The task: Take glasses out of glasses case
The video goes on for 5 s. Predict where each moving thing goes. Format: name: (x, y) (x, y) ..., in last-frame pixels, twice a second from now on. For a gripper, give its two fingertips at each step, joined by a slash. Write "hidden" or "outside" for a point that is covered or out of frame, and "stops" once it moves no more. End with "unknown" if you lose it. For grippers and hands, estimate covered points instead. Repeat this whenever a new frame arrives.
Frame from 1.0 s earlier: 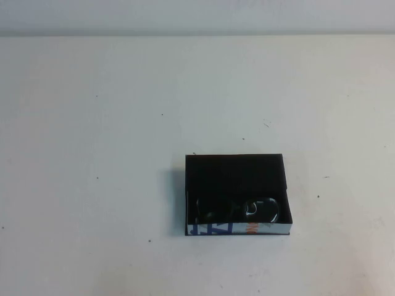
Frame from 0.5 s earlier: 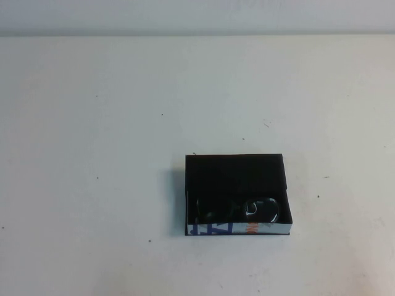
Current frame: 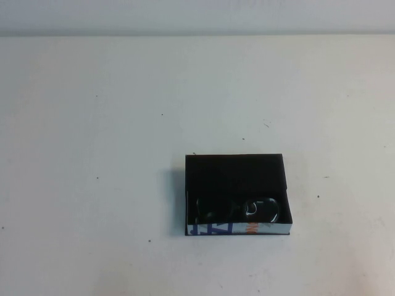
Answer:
black-framed glasses: (238, 211) (238, 211) (238, 211) (238, 211) (239, 216) (239, 218) (239, 218) (239, 218) (287, 213) (346, 207) (380, 206)
robot's right gripper: outside outside outside (346, 179)/(346, 179) (254, 203)/(253, 182) (237, 215)/(236, 197) (238, 216)/(238, 201) (237, 222)/(237, 207) (240, 200)/(240, 197) (357, 167)/(361, 166) (378, 211)/(382, 211)

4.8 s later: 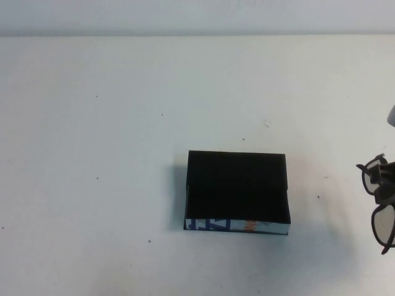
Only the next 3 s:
black-framed glasses: (382, 203) (377, 210) (372, 217) (368, 222) stops
robot's right gripper: (385, 204)/(389, 205) (366, 218)/(384, 221) outside outside outside outside outside

